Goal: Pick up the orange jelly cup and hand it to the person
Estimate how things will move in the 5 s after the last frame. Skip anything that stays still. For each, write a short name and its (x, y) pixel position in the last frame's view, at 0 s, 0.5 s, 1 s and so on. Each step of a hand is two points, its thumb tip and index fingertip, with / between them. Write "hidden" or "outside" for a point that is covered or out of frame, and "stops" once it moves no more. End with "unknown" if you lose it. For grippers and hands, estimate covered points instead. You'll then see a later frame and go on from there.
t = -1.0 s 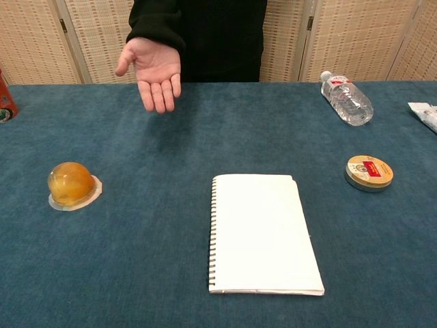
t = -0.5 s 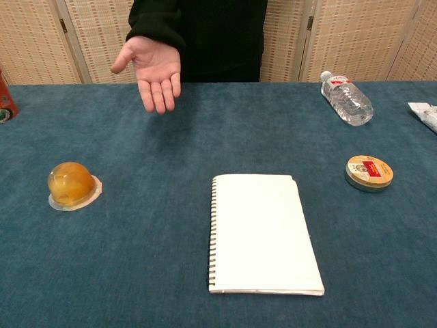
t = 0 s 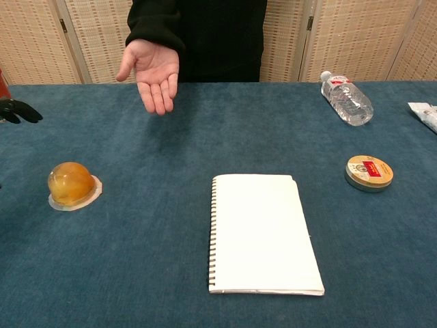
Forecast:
orange jelly cup: (73, 186) (73, 186) (72, 189) (59, 158) (66, 59) (117, 63) (149, 88) (150, 89) (144, 83) (136, 78) (131, 74)
left hand (five-fingered robot hand): (1, 187)/(42, 118) (70, 201)/(101, 154) (66, 204)/(83, 169) (55, 176)/(71, 137) (63, 83)/(81, 33) (112, 82)/(127, 40) (143, 105)/(160, 70) (133, 80)/(161, 16) outside outside outside
hand (human hand) on the right: (119, 79)/(151, 111) (120, 81)/(154, 111) (118, 82)/(152, 113) (112, 90)/(140, 119) (100, 99)/(124, 127) (107, 96)/(127, 111) (116, 96)/(139, 118) (119, 100)/(139, 115) (113, 94)/(134, 109) (106, 87)/(126, 104) (102, 84)/(121, 100)

